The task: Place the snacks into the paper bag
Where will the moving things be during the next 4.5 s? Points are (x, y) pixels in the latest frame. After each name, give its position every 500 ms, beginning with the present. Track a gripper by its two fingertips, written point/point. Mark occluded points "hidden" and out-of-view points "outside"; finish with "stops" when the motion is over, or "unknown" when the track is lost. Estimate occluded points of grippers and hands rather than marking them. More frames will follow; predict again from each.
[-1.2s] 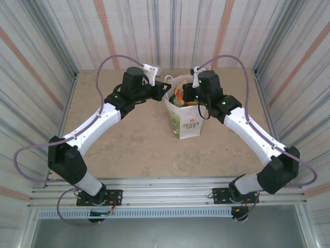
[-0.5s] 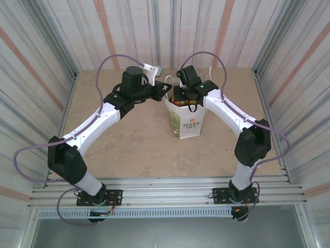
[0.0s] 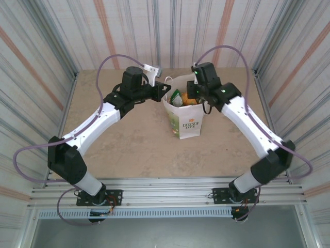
white paper bag: (186, 106) (186, 106) (187, 105) (184, 105) (163, 109) (162, 109) stops
orange snack packet: (188, 99) (189, 98) (189, 97) (187, 97) (167, 99) (166, 100) (164, 102) stops
robot's left gripper: (170, 88)/(170, 88) (170, 87)/(170, 87) (170, 87)/(171, 87) (164, 86)/(164, 86) (139, 81)/(142, 81) (119, 86)/(134, 90) (98, 114)/(117, 112) (96, 126)/(115, 125) (100, 117)/(117, 116) (101, 116)/(118, 116)
robot's right gripper: (188, 88)/(197, 87) (211, 88)/(221, 89) (206, 90)/(214, 91) (201, 90)/(201, 90) (185, 95)/(186, 95) (187, 85)/(196, 86) (213, 108)/(230, 112) (219, 122)/(237, 124) (218, 117)/(234, 118) (219, 115)/(236, 116)

